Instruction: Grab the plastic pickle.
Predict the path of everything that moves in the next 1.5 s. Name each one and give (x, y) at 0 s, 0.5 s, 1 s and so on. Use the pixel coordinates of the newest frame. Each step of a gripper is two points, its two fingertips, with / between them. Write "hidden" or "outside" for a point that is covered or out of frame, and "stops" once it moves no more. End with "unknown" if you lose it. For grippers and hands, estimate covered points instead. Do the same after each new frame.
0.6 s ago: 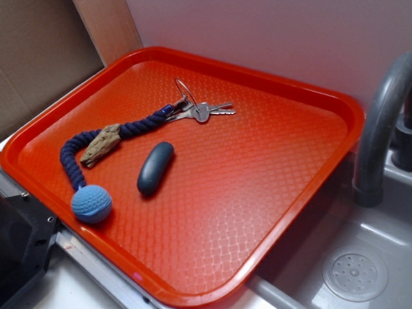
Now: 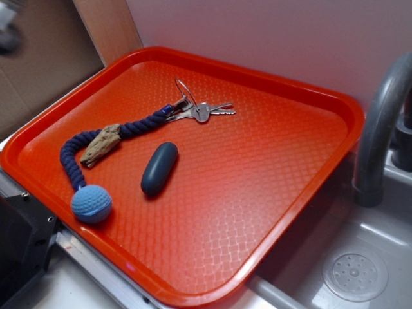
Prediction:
dark green plastic pickle: (159, 169) (154, 170) (150, 175) (146, 180)
robot's right gripper: outside/(19, 47) (91, 106)/(136, 101) (139, 152)/(181, 158) (159, 169)/(188, 176)

